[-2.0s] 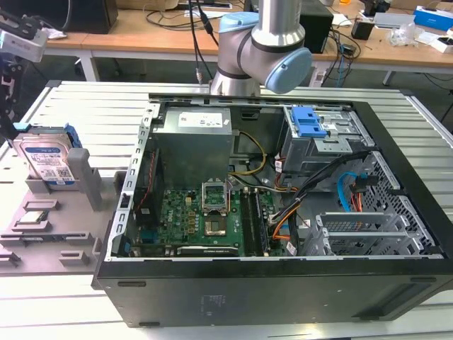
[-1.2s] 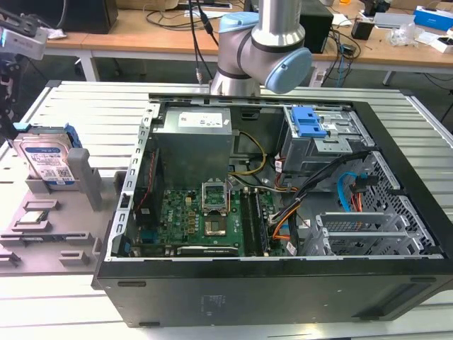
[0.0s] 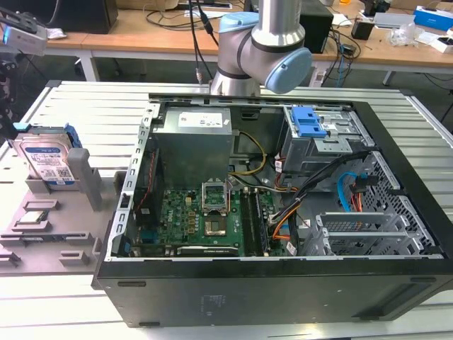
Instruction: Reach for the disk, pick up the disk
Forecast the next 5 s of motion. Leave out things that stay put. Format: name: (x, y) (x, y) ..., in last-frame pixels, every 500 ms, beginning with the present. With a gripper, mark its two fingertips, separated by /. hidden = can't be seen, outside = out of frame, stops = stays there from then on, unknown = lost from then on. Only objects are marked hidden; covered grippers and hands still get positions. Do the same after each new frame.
black two-finger gripper: (8, 140)/(11, 136) (8, 140)/(11, 136) (7, 141)/(12, 134) (4, 144)/(14, 132) (4, 143)/(16, 128) (3, 143)/(18, 125) (4, 142)/(21, 122) (8, 141)/(24, 122) (11, 140)/(27, 122) (15, 140)/(30, 121) (17, 141)/(31, 122)

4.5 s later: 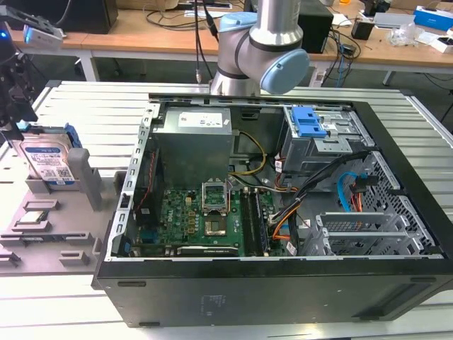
black two-finger gripper: (15, 140)/(30, 121) (17, 141)/(31, 122) (19, 144)/(33, 125) (20, 146)/(34, 126) (21, 147)/(35, 127) (23, 149)/(36, 130) (24, 151)/(37, 131) (26, 153)/(38, 133) (27, 154)/(38, 134) stops

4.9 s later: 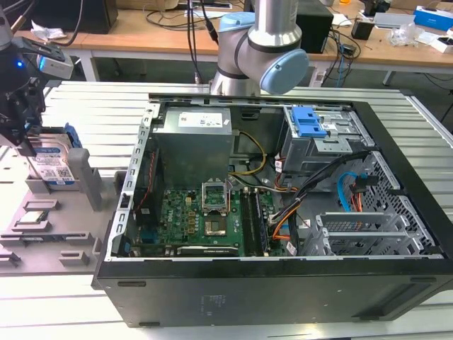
hard disk in blue caddy: (51, 159) (51, 159) (51, 159) (51, 159) (51, 159) (51, 159) (50, 156) (48, 153) (46, 149) (43, 143) (41, 139)
black two-finger gripper: (29, 157)/(40, 137) (30, 156)/(39, 139) (31, 155)/(38, 141) (32, 154)/(38, 142) (32, 154)/(38, 142) (32, 154)/(38, 142) (30, 151)/(36, 139) (28, 148)/(34, 136) (26, 144)/(32, 132) (22, 137)/(28, 125) (19, 132)/(25, 120)

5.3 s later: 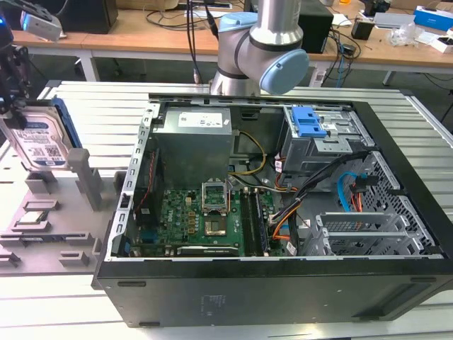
hard disk in blue caddy: (40, 136) (36, 127) (33, 121) (31, 117) (30, 113) (27, 107) (25, 100) (22, 93) (20, 87) (17, 81) (15, 74)
black two-finger gripper: (17, 129)/(23, 117) (12, 120)/(18, 108) (8, 113)/(15, 101) (6, 108)/(12, 96) (4, 104)/(10, 92) outside outside outside outside outside outside

